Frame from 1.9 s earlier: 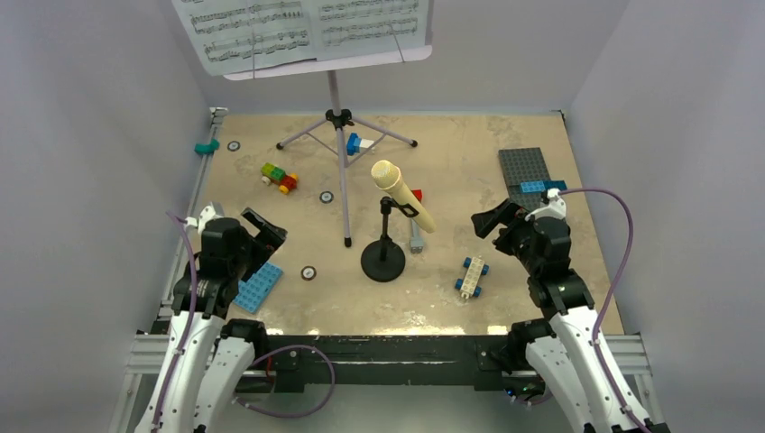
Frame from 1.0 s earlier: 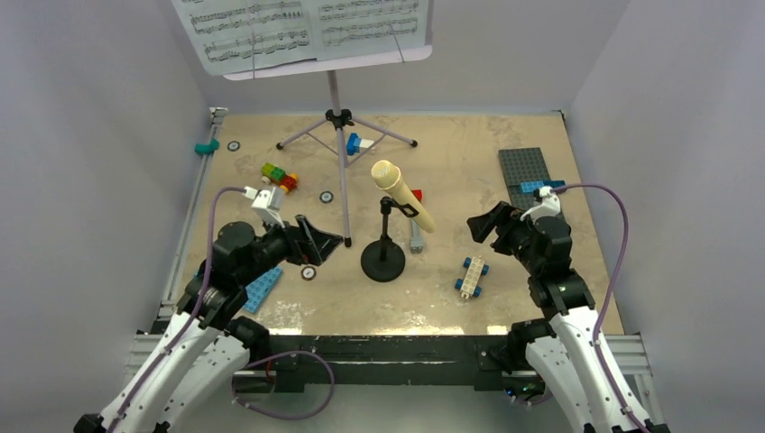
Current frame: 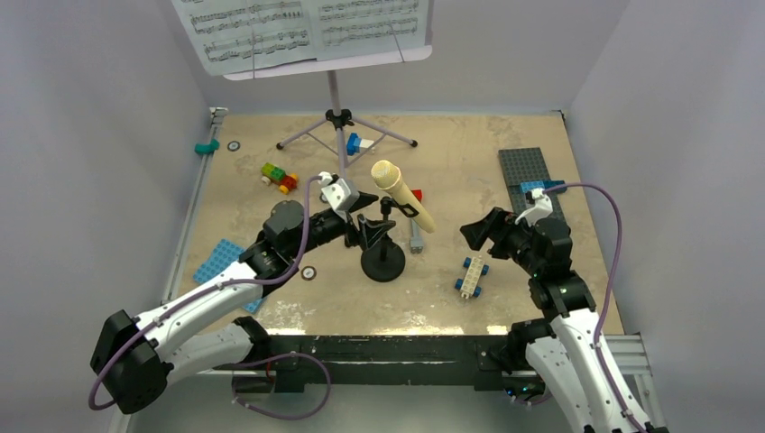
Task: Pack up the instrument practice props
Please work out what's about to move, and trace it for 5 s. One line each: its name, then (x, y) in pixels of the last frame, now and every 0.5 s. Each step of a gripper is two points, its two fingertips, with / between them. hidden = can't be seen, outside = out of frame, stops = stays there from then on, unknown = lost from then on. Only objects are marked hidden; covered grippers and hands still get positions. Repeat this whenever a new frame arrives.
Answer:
cream toy microphone: (402, 195) (402, 195) (396, 196) (386, 194) (386, 194) (392, 197) stops
robot's left gripper: (379, 198)/(394, 221) (391, 202)/(399, 214) (387, 206)/(393, 215) (382, 214)/(391, 220) (378, 211)/(389, 215) (379, 210)/(396, 217) (384, 211)/(398, 217) (385, 215)/(406, 224) stops
robot's right gripper: (463, 227)/(487, 232) (462, 228)/(487, 233) (461, 230)/(485, 233) (455, 234)/(479, 235) (441, 249)/(460, 249) (434, 255)/(453, 256) (425, 258)/(442, 259) (421, 259)/(438, 261) (421, 257)/(439, 258) stops

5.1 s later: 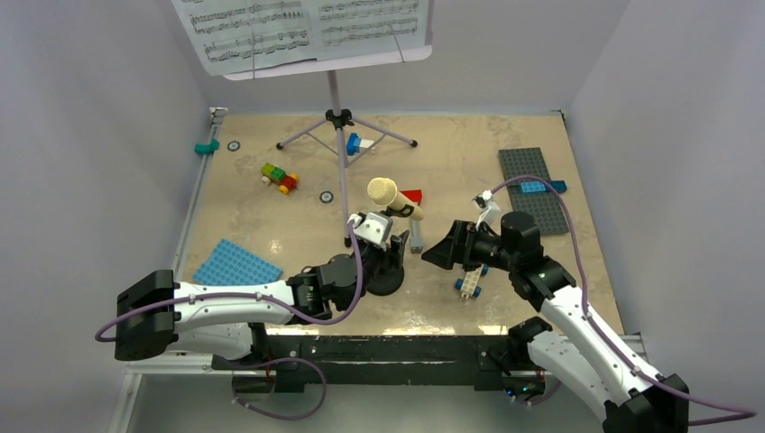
robot's left gripper: (385, 219)/(408, 229) (382, 221)/(403, 230) (377, 215)/(394, 222) (388, 220)/(392, 222) (389, 222)/(392, 224) stops
robot's right gripper: (423, 255)/(441, 254) (424, 254)/(442, 254) (413, 253)/(430, 256) (401, 247)/(413, 255) (392, 247)/(398, 254) (391, 249)/(393, 252) (387, 253)/(390, 253) (384, 263)/(393, 260) (389, 271)/(399, 269) (389, 259)/(391, 260) (390, 259)/(392, 259)

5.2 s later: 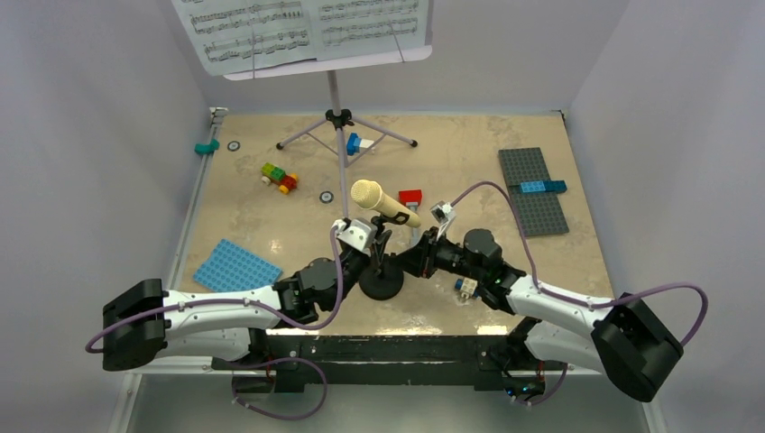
robot's right gripper: (391, 259)/(394, 257) (396, 259)/(399, 256) (394, 257)/(398, 253) (399, 259)/(414, 248) (403, 261)/(426, 250) (392, 264)/(408, 266) (398, 263)/(405, 271) (395, 258)/(401, 267) (397, 258)/(398, 260) (403, 256)/(404, 256) (405, 267)/(412, 262)

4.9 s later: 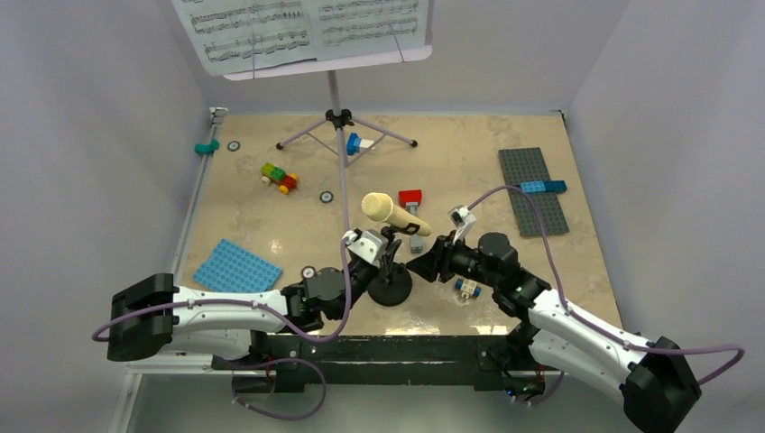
cream toy microphone: (393, 214) (399, 208) (402, 207) (402, 206) (397, 206) (395, 214) (397, 223) (395, 227) stops
robot's left gripper: (397, 237)/(400, 239) (399, 235)/(403, 238) (402, 235)/(406, 238) (401, 235)/(405, 238) (401, 235)/(405, 237) (396, 245)/(400, 248) (398, 249)/(402, 252) (397, 251)/(400, 254) (390, 250)/(409, 264) (377, 242)/(398, 258) (392, 246)/(402, 254)
robot's right gripper: (406, 264)/(414, 260) (398, 275)/(409, 268) (397, 266)/(409, 256) (400, 265)/(401, 264) (399, 266)/(400, 265) (395, 265)/(396, 264) (397, 270)/(415, 250) (419, 269)/(442, 252) (425, 274)/(447, 259) stops

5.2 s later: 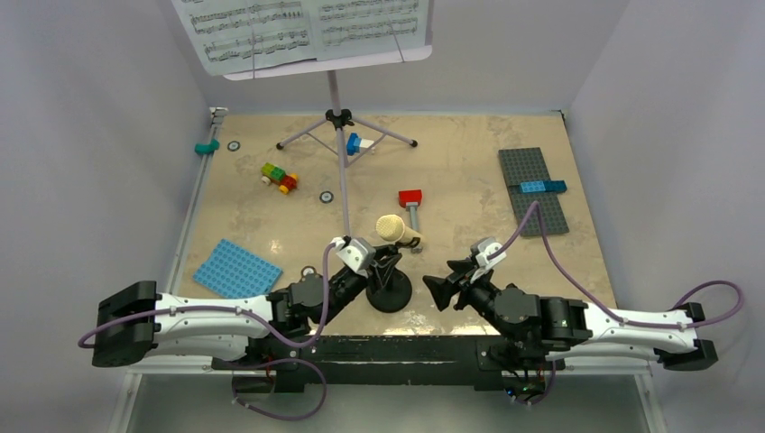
cream toy microphone: (397, 231) (403, 243) (403, 243) (403, 243) (404, 244) (406, 244) (416, 244) (435, 242) (454, 240) (463, 243) (460, 253)
black microphone stand: (391, 278) (396, 282) (398, 282) (399, 282) stops
robot's left gripper: (393, 246)/(400, 252) (397, 257)/(404, 262) (400, 258)/(406, 263) (400, 259)/(407, 264) (401, 260)/(407, 265) (401, 260)/(408, 266) (406, 262)/(413, 268) (404, 260)/(411, 265) (396, 257)/(415, 270) (382, 251)/(405, 267) (380, 285)/(396, 306)
robot's right gripper: (423, 276)/(446, 262) (416, 266)/(438, 249) (399, 264)/(420, 244) (401, 248)/(423, 229) (399, 245)/(418, 228) (400, 243)/(409, 233) (415, 240)/(426, 230) (445, 222)/(459, 216) (450, 232)/(463, 227) (450, 240)/(462, 236) (445, 251)/(457, 247)

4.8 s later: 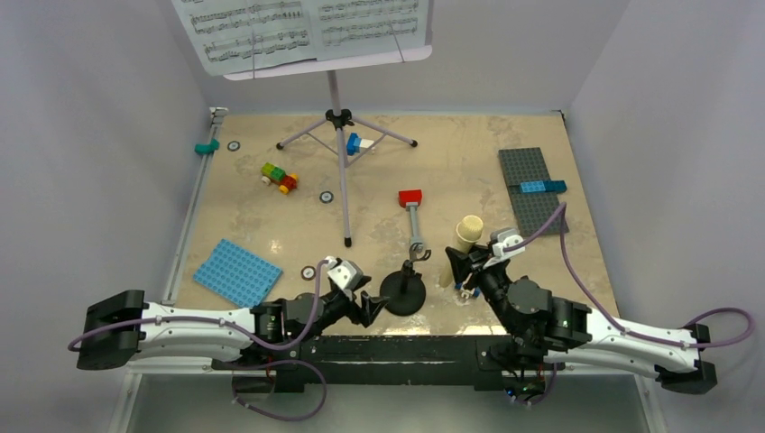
cream toy microphone: (461, 248) (458, 259) (459, 263) (459, 264) (455, 267) (451, 267) (442, 267) (439, 267) (442, 266) stops
black microphone stand: (405, 283) (405, 283) (406, 283) (407, 283) (399, 281) (347, 239) (300, 230) (272, 217) (267, 210) (283, 222) (288, 226)
robot's left gripper: (372, 277)/(390, 295) (394, 283)/(408, 304) (403, 272)/(416, 288) (411, 273)/(416, 279) (402, 270)/(407, 274) (342, 227)/(348, 229) (280, 217)/(287, 216) (255, 206)/(260, 204) (259, 193)/(265, 191) (264, 204)/(269, 201) (259, 222)/(262, 217)
robot's right gripper: (448, 247)/(460, 242) (446, 258)/(458, 254) (447, 262)/(459, 258) (448, 263)/(459, 259) (444, 266)/(456, 261) (439, 267)/(450, 261) (428, 267)/(439, 260) (425, 268)/(436, 261) (427, 267)/(438, 260) (433, 265)/(443, 258) (433, 265)/(444, 259)

